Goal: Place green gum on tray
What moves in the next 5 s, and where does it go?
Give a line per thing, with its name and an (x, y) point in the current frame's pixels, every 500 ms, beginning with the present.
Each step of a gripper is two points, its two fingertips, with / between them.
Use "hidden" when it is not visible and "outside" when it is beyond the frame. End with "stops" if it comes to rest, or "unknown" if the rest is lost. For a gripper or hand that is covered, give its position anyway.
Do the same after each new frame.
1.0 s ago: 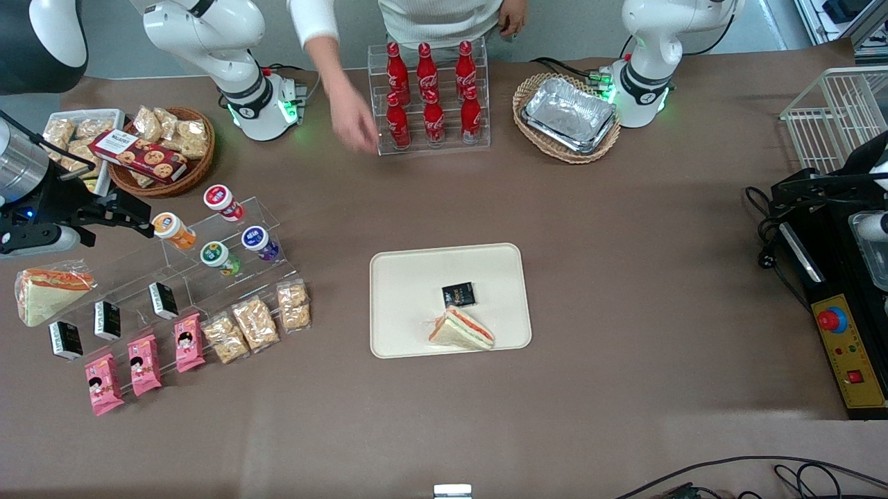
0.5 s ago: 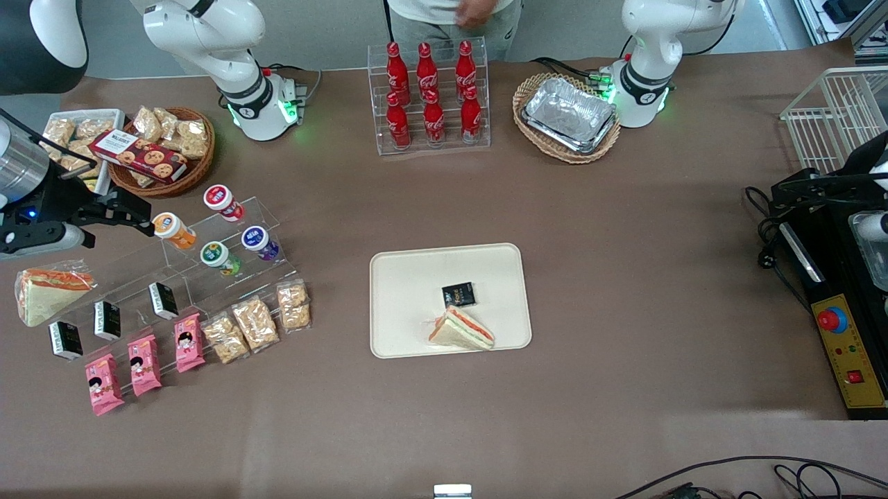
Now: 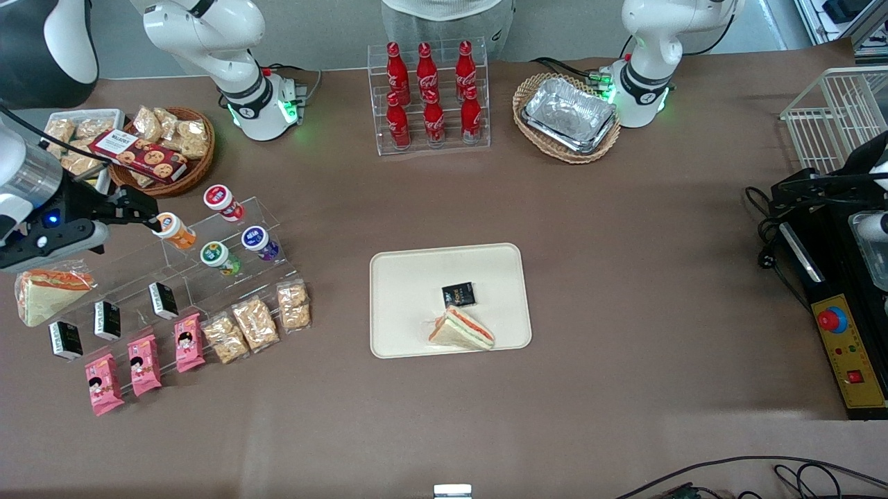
green gum bottle: (219, 256) (219, 256) (219, 256) (219, 256) (219, 256) (219, 256) (226, 258) (226, 258) (204, 257) (172, 234) (196, 216)
gripper: (106, 248)/(158, 228) (136, 256)/(183, 238) (172, 255)/(214, 239) (189, 259)/(229, 244) (200, 261)/(238, 247) (206, 263)/(243, 249) (212, 261)/(239, 251) (214, 261)/(236, 253) (188, 263)/(213, 254) (151, 235)/(178, 225) (177, 213)/(206, 206)

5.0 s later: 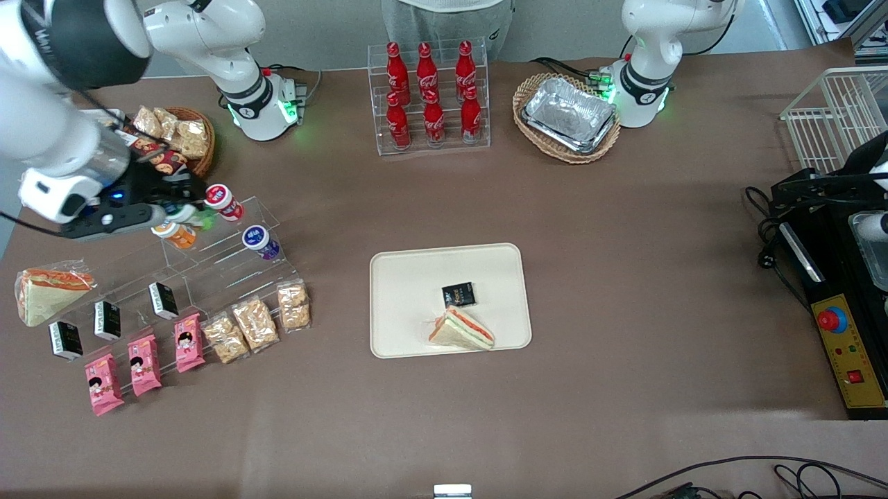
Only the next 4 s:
green gum bottle: (196, 216) (287, 216) (372, 244) (395, 269) stops
gripper: (177, 213)/(206, 206) (270, 209)/(297, 209) (363, 236)/(388, 240) (386, 259)/(408, 265) (387, 273)/(407, 279) (381, 270)/(413, 281) (377, 272)/(411, 283) (349, 241)/(391, 250) (278, 195)/(328, 195)

